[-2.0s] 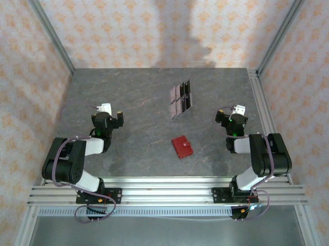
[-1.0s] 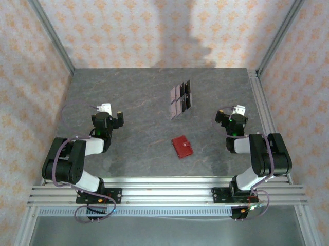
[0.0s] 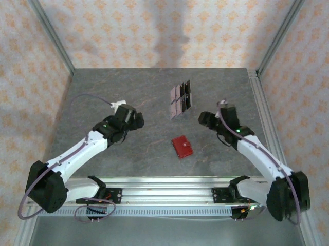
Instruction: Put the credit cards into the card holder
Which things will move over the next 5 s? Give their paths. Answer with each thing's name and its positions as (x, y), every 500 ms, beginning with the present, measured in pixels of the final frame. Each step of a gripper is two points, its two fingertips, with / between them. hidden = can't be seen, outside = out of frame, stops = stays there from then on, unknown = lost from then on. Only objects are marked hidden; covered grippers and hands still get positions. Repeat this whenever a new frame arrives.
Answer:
red card holder: (182, 147) (182, 147) (182, 147) (182, 146) (183, 146) (184, 146) (182, 145) (175, 144) (169, 141) stops
robot's left gripper: (119, 121)/(138, 117) (121, 133)/(139, 127) (121, 133)/(139, 127) (122, 134)/(140, 128) (122, 134)/(140, 128) (122, 134)/(140, 128) (122, 134)/(141, 128) (134, 132)/(151, 125) (144, 132)/(157, 125) (152, 132)/(162, 127) (159, 133)/(163, 131)
robot's right gripper: (202, 116)/(212, 120) (183, 138)/(193, 136) (183, 143)/(192, 140) (182, 144)/(190, 141) (182, 145)/(189, 143) (185, 144)/(188, 143) (186, 143)/(186, 143) (179, 141)/(179, 141) (172, 138)/(172, 138) (170, 137)/(170, 137) (169, 136)/(169, 136)

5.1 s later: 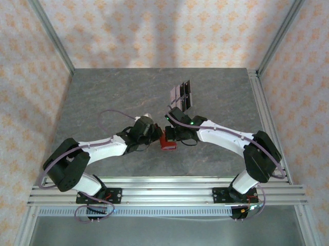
red card holder: (168, 139) (166, 138) (165, 137) (164, 137) (162, 142) (161, 142) (162, 140) (162, 140) (161, 141) (160, 144) (156, 147)
robot's left gripper: (161, 131)/(161, 131) (159, 128)/(159, 128) (158, 128)/(159, 128) (158, 127)/(158, 127) (148, 131)/(158, 128) (140, 135)/(152, 132) (143, 136)/(155, 133) (146, 134)/(158, 131) (145, 136)/(157, 133) (137, 140)/(149, 137) (128, 148)/(140, 145)
robot's right gripper: (169, 136)/(169, 136) (178, 132)/(178, 132) (171, 131)/(178, 132) (172, 134)/(174, 134) (172, 136)/(172, 136) (169, 135)/(169, 135) (167, 131)/(167, 131) (167, 131)/(167, 131) (169, 134)/(169, 134) (175, 140)/(175, 140) (179, 143)/(180, 144)

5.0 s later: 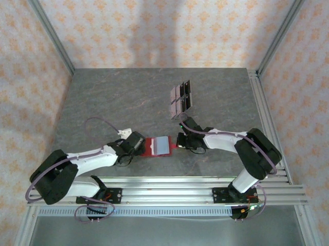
red card holder: (156, 147) (159, 145) (161, 145) (162, 145) (162, 145) (162, 145) (162, 146) (161, 147) stops
robot's left gripper: (128, 148)/(140, 145) (128, 147)/(141, 144) (131, 144)/(144, 141) (132, 144)/(144, 141) (132, 145)/(144, 141) (132, 145)/(145, 142) (131, 141)/(143, 137) (130, 149)/(142, 146) (130, 149)/(141, 147) (133, 139)/(145, 137) (130, 143)/(141, 140)
robot's right gripper: (179, 143)/(180, 144) (182, 138)/(187, 139) (170, 127)/(177, 129) (167, 138)/(174, 139) (165, 139)/(173, 141) (159, 138)/(166, 140) (157, 137)/(163, 140) (155, 139)/(161, 142) (153, 139)/(159, 142) stops

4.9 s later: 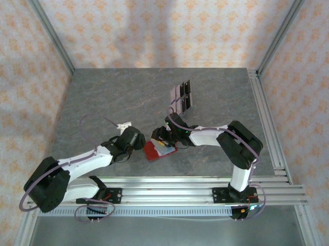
robot's left gripper: (130, 140)/(141, 138) (136, 146)/(147, 144) (144, 149)/(154, 148) (148, 149)/(158, 148) (148, 149)/(156, 149) (148, 149)/(156, 149) (148, 149)/(156, 148) (148, 149)/(156, 148) (148, 144)/(157, 145) (150, 149)/(160, 150) (152, 148)/(162, 149)
robot's right gripper: (152, 138)/(158, 141) (152, 137)/(157, 140) (150, 136)/(156, 140) (150, 137)/(155, 141) (150, 137)/(156, 141) (156, 133)/(163, 136) (164, 137)/(171, 139) (160, 140)/(167, 142) (154, 140)/(161, 143) stops

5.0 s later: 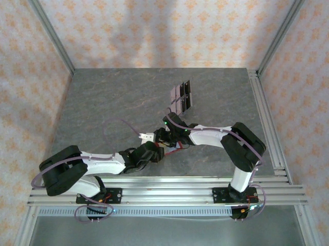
robot's left gripper: (152, 148)/(162, 149) (153, 147)/(162, 148) (154, 146)/(163, 146) (154, 146)/(163, 146) (154, 146)/(163, 146) (152, 146)/(162, 146) (131, 139)/(142, 136) (127, 142)/(140, 140) (135, 142)/(150, 140) stops
robot's right gripper: (153, 140)/(160, 142) (152, 139)/(159, 142) (159, 128)/(165, 131) (167, 129)/(175, 132) (168, 135)/(176, 137) (164, 137)/(171, 140) (156, 141)/(163, 144) (148, 142)/(155, 145) (159, 125)/(166, 128) (169, 138)/(176, 141) (169, 140)/(175, 143)

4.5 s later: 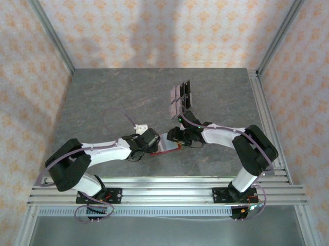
robot's left gripper: (137, 144)/(153, 143) (137, 141)/(152, 141) (135, 136)/(153, 135) (124, 131)/(142, 128) (125, 131)/(143, 128) stops
robot's right gripper: (169, 138)/(176, 141) (169, 140)/(175, 143) (172, 107)/(180, 110) (174, 105)/(177, 106) (173, 107)/(177, 107) (173, 109)/(180, 108) (180, 108)/(187, 107) (181, 107)/(187, 106) (181, 110)/(185, 110) stops

